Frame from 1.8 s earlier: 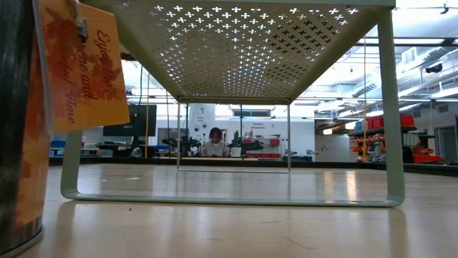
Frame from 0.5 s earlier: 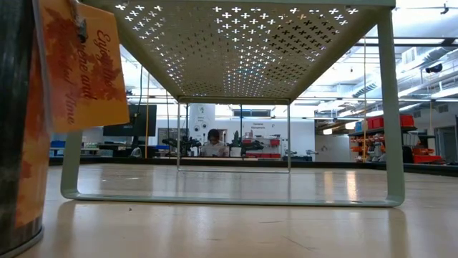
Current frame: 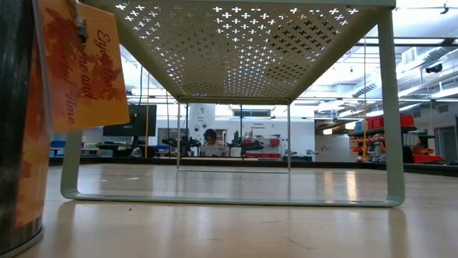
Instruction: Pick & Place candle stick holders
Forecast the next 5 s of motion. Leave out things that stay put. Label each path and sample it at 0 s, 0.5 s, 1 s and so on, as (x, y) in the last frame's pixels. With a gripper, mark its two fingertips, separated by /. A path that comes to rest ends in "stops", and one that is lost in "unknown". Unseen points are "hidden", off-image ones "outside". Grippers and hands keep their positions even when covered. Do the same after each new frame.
robot's left gripper: (191, 11)/outside (194, 11)/outside (192, 12)/outside (192, 11)/outside outside outside outside outside outside outside outside

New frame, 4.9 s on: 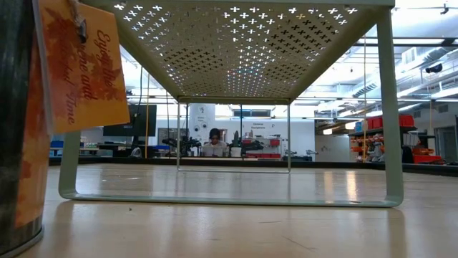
orange autumn-print candle holder with tag: (34, 108) (34, 108) (24, 102) (14, 97) (14, 97) (12, 96) (8, 96) (7, 95) (13, 93) (20, 90) hidden
robot's left gripper: outside outside (71, 37)/outside (63, 19)/outside (40, 20)/outside (35, 24)/outside (22, 53)/outside (23, 52)/outside (27, 48)/outside (39, 41)/outside outside

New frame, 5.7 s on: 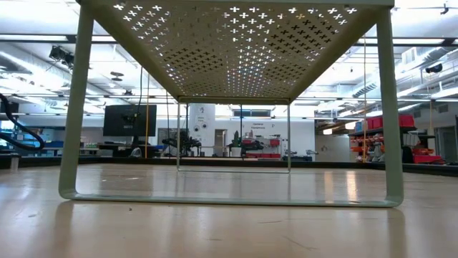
orange autumn-print candle holder with tag: hidden (195, 10) (193, 12) (193, 15) (194, 19) (196, 23) stops

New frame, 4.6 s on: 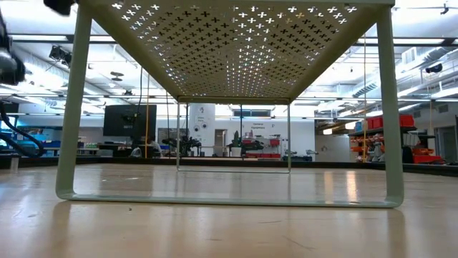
robot's left gripper: outside outside (121, 54)/(92, 45) (124, 58)/(89, 47) (125, 59)/(89, 45) stops
robot's right gripper: outside outside outside outside outside outside outside (364, 28)/(352, 41) (355, 74)/(349, 84) stops

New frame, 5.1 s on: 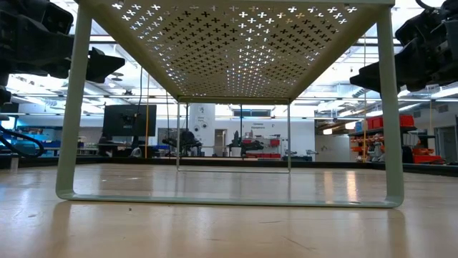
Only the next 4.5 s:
robot's left gripper: (126, 58)/(91, 44) (126, 58)/(91, 43) (126, 58)/(91, 43) (126, 58)/(91, 43) (123, 74)/(82, 62) stops

